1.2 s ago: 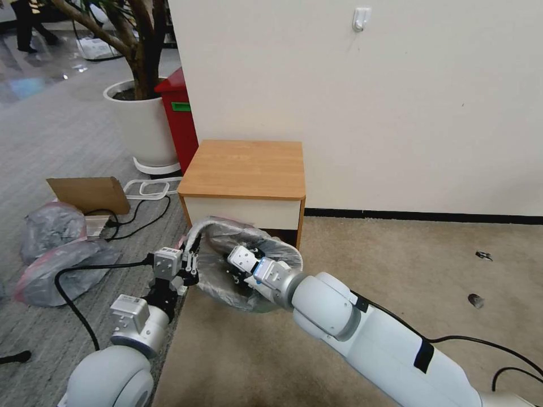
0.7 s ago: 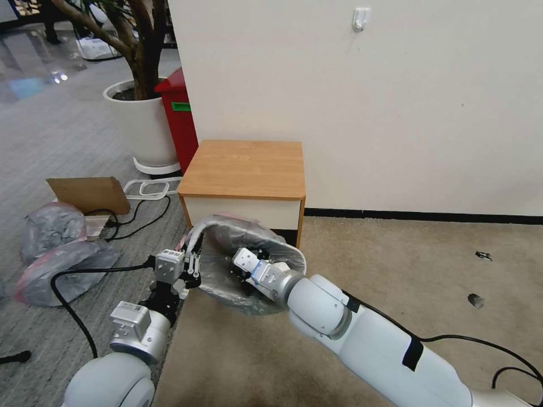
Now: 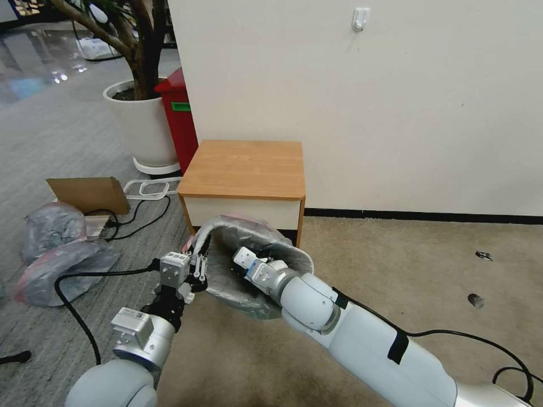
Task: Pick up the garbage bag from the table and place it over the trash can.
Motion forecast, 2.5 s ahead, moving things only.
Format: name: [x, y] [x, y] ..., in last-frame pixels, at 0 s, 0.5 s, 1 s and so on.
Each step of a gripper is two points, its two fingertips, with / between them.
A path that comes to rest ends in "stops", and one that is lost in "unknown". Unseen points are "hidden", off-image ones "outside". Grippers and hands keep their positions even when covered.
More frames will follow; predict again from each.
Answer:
trash can: [251, 269] [249, 274] [246, 287] [253, 315] [259, 328] [260, 328]
gray garbage bag: [249, 266] [248, 270] [245, 282] [253, 311] [259, 325] [260, 325]
robot's left gripper: [208, 234]/[211, 234] [202, 246]/[205, 246] [203, 271]/[206, 270] [211, 302]/[213, 301] [217, 313]/[220, 312] [207, 308]/[230, 303]
robot's right gripper: [239, 252]/[239, 252] [240, 258]/[240, 258] [241, 262]/[241, 262] [321, 251]/[311, 254] [349, 264]/[317, 271] [353, 263]/[312, 272]

